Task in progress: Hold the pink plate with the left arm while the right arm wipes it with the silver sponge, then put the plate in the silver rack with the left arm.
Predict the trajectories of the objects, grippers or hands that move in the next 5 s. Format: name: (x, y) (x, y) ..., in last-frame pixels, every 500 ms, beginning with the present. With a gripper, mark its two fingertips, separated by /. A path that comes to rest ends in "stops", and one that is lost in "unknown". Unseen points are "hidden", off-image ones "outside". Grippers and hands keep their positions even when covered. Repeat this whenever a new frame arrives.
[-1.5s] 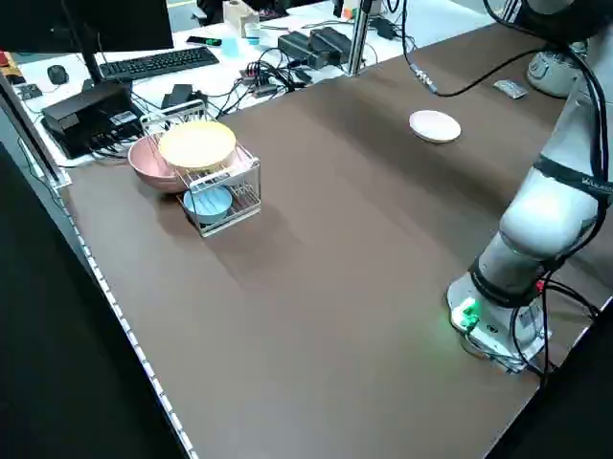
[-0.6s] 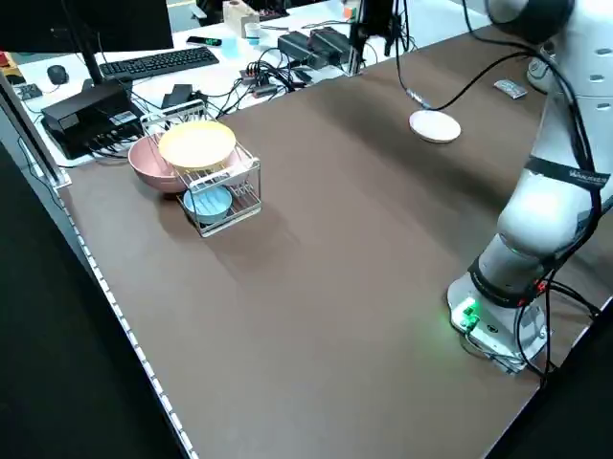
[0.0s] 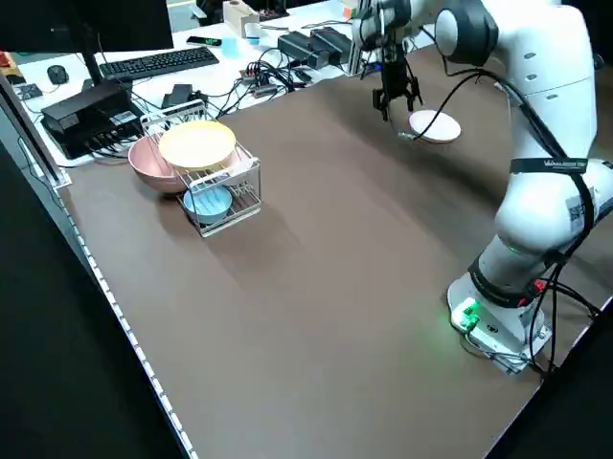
left gripper: (386, 120)/(412, 110) (390, 123)/(413, 111) (395, 127)/(415, 113) (403, 129)/(419, 117) (411, 132)/(423, 121) (416, 133)/(425, 124) (416, 134)/(425, 126) (417, 135)/(425, 128) stops

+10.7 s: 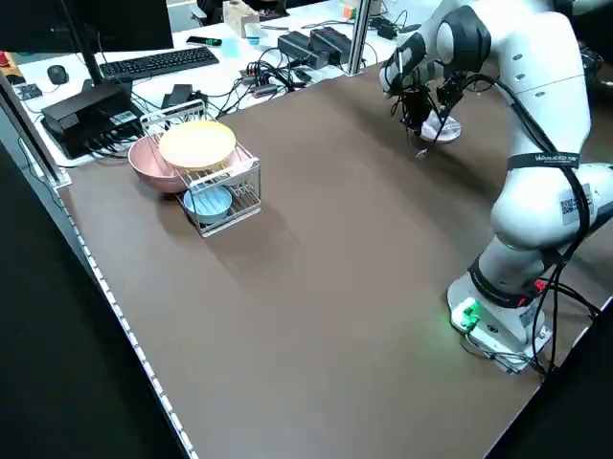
pale pink plate: (435, 126) (422, 112) (408, 98) (387, 87) (333, 84) (280, 84) (245, 104) (214, 123) (202, 138) (204, 141) (205, 143)
silver sponge: (443, 123) (464, 105) (484, 87) (501, 74) (505, 81) (510, 87) hidden hidden hidden hidden hidden
left gripper: (418, 135)/(420, 130) (402, 120)/(405, 115) (386, 105)/(390, 101) (362, 92)/(366, 88) (302, 90)/(306, 86) (245, 89)/(249, 84) (209, 108)/(213, 104) (178, 127)/(182, 123) (165, 146)/(170, 142) (167, 147)/(173, 143) (167, 144)/(176, 139)
right gripper: (440, 118)/(444, 120) (459, 98)/(464, 101) (479, 79)/(484, 82) (495, 64)/(500, 67) outside outside outside outside outside outside outside

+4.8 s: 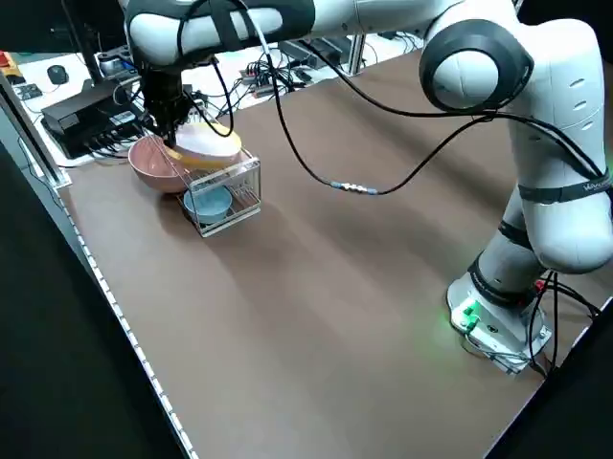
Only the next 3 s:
left gripper: (169, 147)/(174, 143) (165, 139)/(179, 132) (161, 131)/(183, 120) (176, 108)/(204, 95) (227, 54)/(259, 40) outside outside

